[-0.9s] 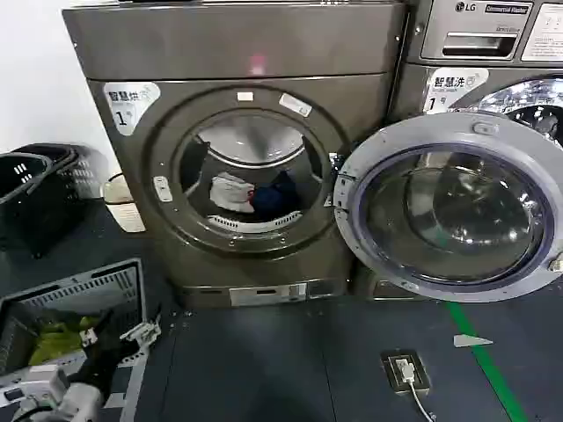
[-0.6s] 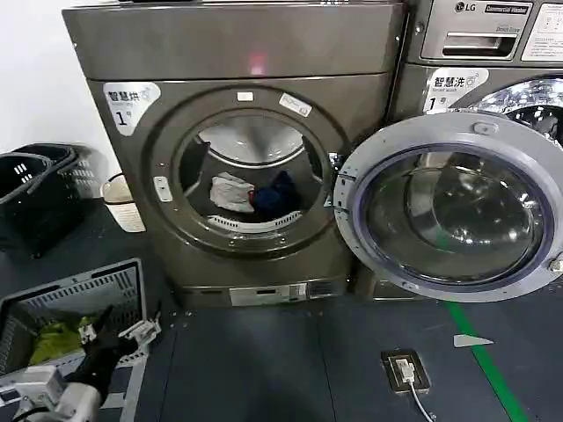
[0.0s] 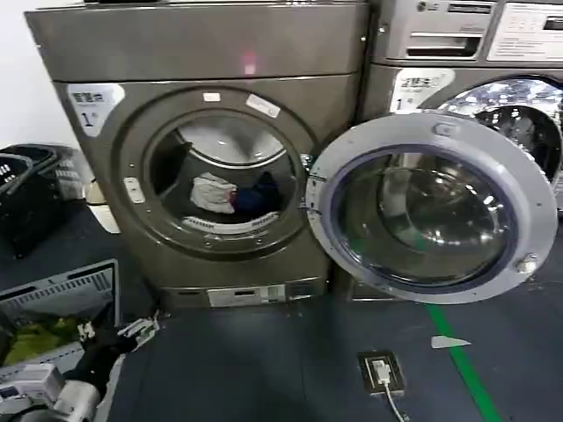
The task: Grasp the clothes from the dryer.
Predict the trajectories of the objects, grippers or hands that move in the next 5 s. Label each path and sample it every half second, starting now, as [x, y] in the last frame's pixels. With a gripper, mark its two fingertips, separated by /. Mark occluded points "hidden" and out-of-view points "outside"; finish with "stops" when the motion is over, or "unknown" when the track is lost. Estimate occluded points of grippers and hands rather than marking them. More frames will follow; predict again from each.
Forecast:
white cloth: [213, 193] [198, 193] [195, 195] [193, 207] [192, 219] [186, 231] [180, 245] [178, 259] [178, 264] stops
robot's left gripper: [131, 283]/[167, 280] [131, 284]/[168, 282] [135, 282]/[172, 280] [140, 278]/[175, 277] [138, 279]/[174, 277] [138, 279]/[174, 277] [139, 278]/[175, 277] [138, 277]/[174, 276] [138, 275]/[174, 274] [158, 240]/[190, 240] [191, 203]/[217, 202]

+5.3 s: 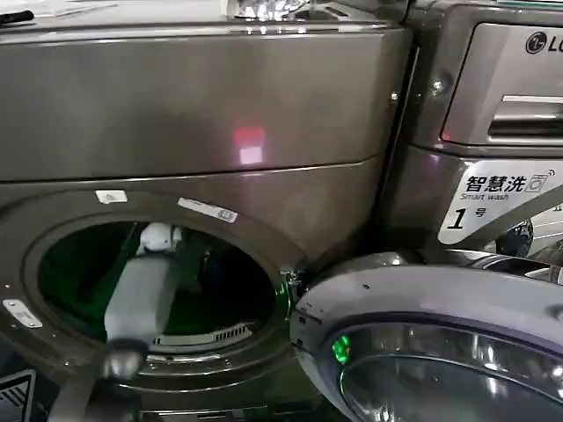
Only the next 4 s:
white cloth: [178, 264] [178, 264] [178, 264] [180, 262] [184, 258] [189, 255] [196, 252] [208, 251] [205, 252]
robot's left gripper: [207, 185]/[231, 185] [224, 174]/[245, 178] [235, 194]/[245, 214] [208, 222]/[206, 244] [200, 240]/[200, 240] [218, 218]/[218, 218] [238, 184]/[238, 184] [203, 167]/[203, 167] [193, 191]/[193, 191]

